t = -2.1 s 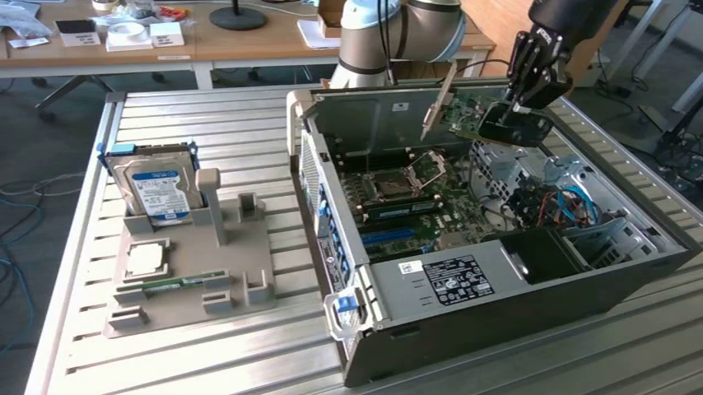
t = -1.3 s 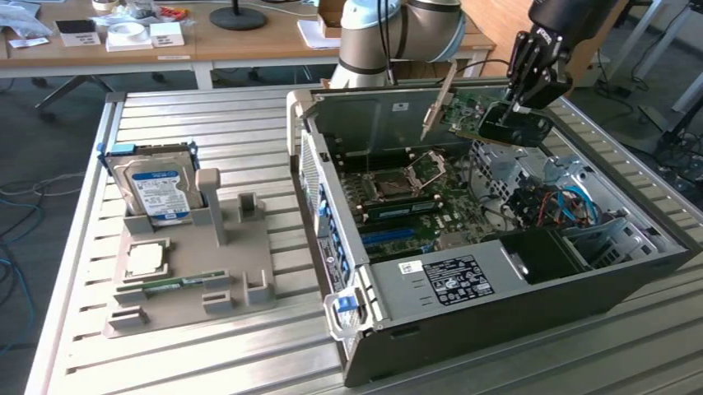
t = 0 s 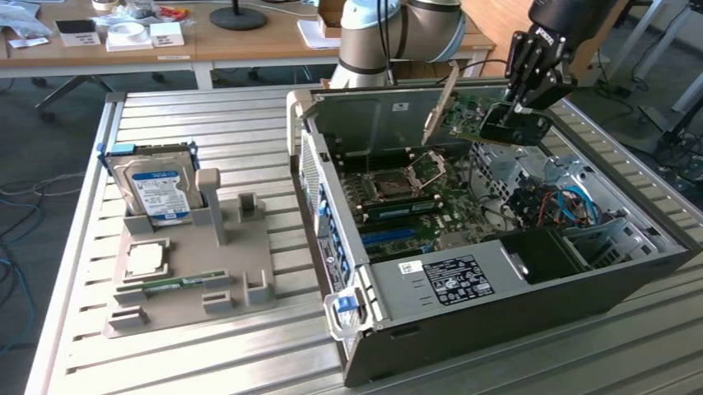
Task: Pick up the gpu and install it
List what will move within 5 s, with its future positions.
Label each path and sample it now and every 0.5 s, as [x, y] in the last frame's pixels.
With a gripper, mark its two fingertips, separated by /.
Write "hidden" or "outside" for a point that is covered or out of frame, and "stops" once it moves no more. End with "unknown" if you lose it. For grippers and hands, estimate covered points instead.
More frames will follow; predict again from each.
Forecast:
green graphics card with black cooler: [491, 117] [490, 119] [490, 120] [490, 122] [488, 123] [487, 125] [484, 127] [482, 130] [480, 132] stops
gripper: [505, 117]/[509, 124] [505, 117]/[510, 125] [505, 118]/[510, 126] [504, 118]/[510, 126] [504, 119]/[510, 126] [503, 121]/[509, 128] [500, 123]/[506, 131] [497, 125]/[503, 133] [495, 127]/[501, 135] stops

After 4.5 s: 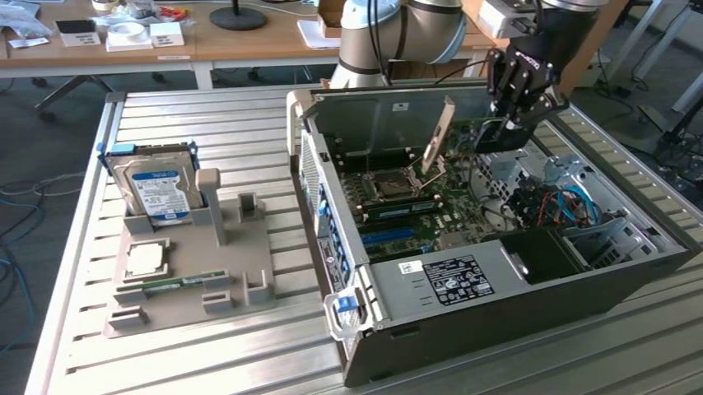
green graphics card with black cooler: [479, 135] [477, 136] [474, 137] [471, 139] [467, 140] [459, 142] [452, 143] [447, 143] [443, 143] stops
gripper: [494, 129]/[500, 137] [493, 130]/[499, 138] [491, 131]/[497, 139] [489, 133]/[494, 141] [485, 134]/[490, 142] [476, 135]/[481, 143] [468, 136]/[473, 145] [464, 137]/[469, 145] [459, 138]/[464, 146] stops

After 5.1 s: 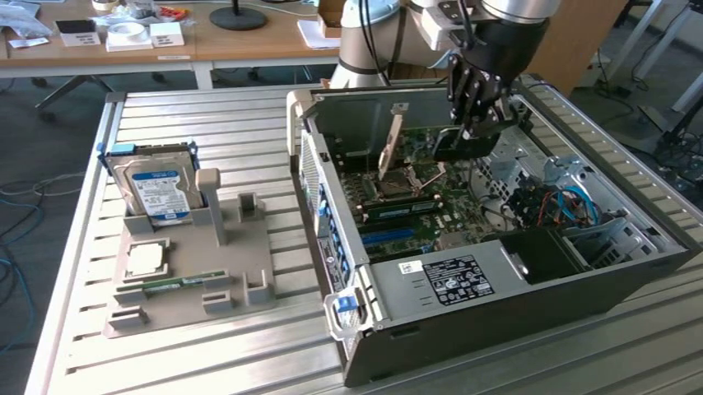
green graphics card with black cooler: [437, 144] [438, 149] [438, 153] [437, 155] [437, 155] [436, 156] [436, 157] [435, 158] stops
gripper: [454, 137]/[459, 146] [456, 143]/[462, 152] [455, 147]/[460, 156] [455, 148]/[460, 157] [454, 149]/[459, 158] [454, 149]/[459, 158] [454, 149]/[459, 158] [453, 151]/[458, 160] stops

